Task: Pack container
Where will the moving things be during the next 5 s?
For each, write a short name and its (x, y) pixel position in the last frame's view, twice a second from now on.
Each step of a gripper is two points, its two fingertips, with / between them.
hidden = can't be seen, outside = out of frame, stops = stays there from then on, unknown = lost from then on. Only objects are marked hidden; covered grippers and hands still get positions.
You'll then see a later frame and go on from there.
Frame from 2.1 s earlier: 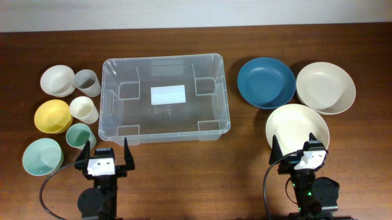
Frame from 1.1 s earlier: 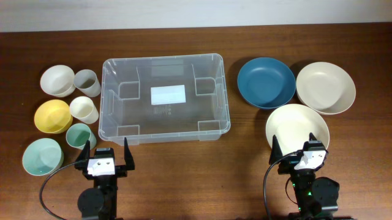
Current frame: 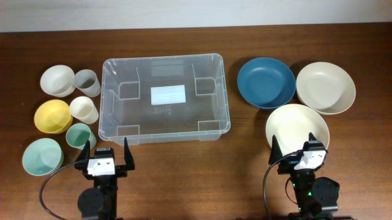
cream shallow bowl: (297, 133) (297, 133) (297, 133) (297, 133) (297, 133) (297, 133) (297, 133) (296, 133) (289, 136) (279, 141) (279, 141)
robot's right gripper: (274, 136)/(306, 134) (288, 134)/(325, 132) (273, 144)/(303, 152) (321, 145)/(345, 171) (319, 134)/(342, 156) (306, 137)/(328, 157) (309, 142)/(322, 153) (312, 152)/(315, 154) (308, 160)/(308, 160) (309, 151)/(309, 151) (315, 134)/(334, 149)

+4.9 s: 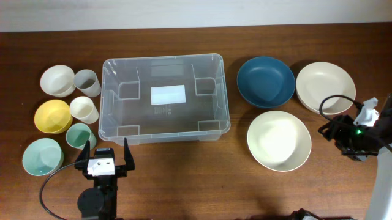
cream shallow bowl: (279, 141) (279, 141) (279, 141) (279, 141) (279, 141) (279, 141) (279, 128) (270, 125) (277, 111) (266, 86) (206, 77)
blue shallow bowl: (266, 82) (266, 82) (266, 82) (266, 82) (266, 82) (266, 82) (265, 71) (265, 71) (265, 71) hidden (265, 71)
robot's right gripper: (319, 130)/(335, 143) (301, 144)/(318, 160) (297, 146)/(313, 161) (301, 143)/(317, 158) (292, 137)/(311, 150) (292, 141)/(311, 153) (300, 144)/(300, 144) (294, 144)/(294, 144) (287, 132)/(287, 132) (292, 111)/(292, 111) (232, 84)/(232, 84)

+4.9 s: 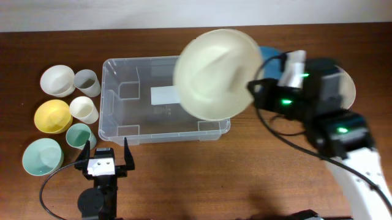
cream shallow bowl: (218, 74) (159, 89) (157, 93) (152, 102) (150, 106) (148, 108) (147, 109) (146, 109) (143, 109) stops
robot's right gripper: (246, 85)/(246, 85) (190, 93)/(190, 93) (186, 99)/(186, 99) (180, 108)/(180, 108) (177, 110)/(177, 110) (175, 112)/(176, 112) (170, 112)/(174, 113) (165, 113)/(174, 116) (161, 113)/(171, 115) (168, 110)/(178, 111) (230, 56)/(257, 67)

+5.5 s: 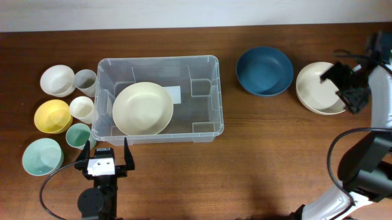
beige shallow bowl: (326, 88) (326, 88) (326, 88) (314, 90) (342, 84) (287, 41) (197, 79) (142, 103) (142, 108) stops
blue shallow bowl: (265, 71) (265, 71) (265, 71) (254, 69) stops
robot's right gripper: (321, 82)/(341, 105) (322, 98)/(339, 121) (319, 106)/(333, 123) (328, 113)/(328, 113) (353, 106)/(353, 106) (294, 56)/(294, 56) (188, 84)/(188, 84) (169, 101)/(169, 101) (166, 101)/(170, 101) (158, 102)/(176, 102) (205, 51)/(236, 54)

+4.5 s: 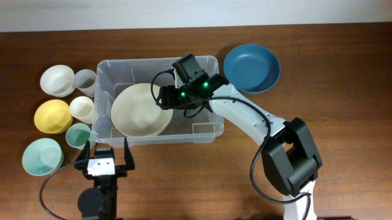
blue shallow bowl: (252, 68) (252, 68) (252, 68) (252, 68) (250, 67) (248, 66) (220, 64) (192, 62) (163, 70) (145, 95) (141, 105)
robot's right gripper: (158, 102)/(176, 102) (205, 51)/(236, 54) (271, 52)/(297, 67) (251, 77)/(274, 90) (251, 81)/(270, 92) (257, 87)/(263, 90) (267, 85)/(267, 85) (278, 52)/(278, 52) (188, 73)/(188, 73) (173, 94)/(173, 94) (163, 100)/(173, 101)

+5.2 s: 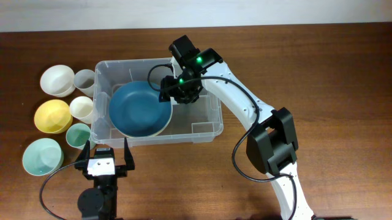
robot's left gripper: (89, 142)/(123, 139) (89, 142)/(123, 139) (89, 142)/(123, 139) (89, 142)/(123, 139) (89, 142)/(123, 139) (81, 137)/(118, 133) (42, 113)/(93, 107) (31, 51)/(80, 50) outside/(17, 79) (15, 122)/(40, 98) (31, 136)/(56, 115)
robot's right gripper: (159, 100)/(175, 101) (170, 84)/(192, 84) (290, 36)/(326, 49) (290, 78)/(320, 90) (288, 85)/(317, 96) stops

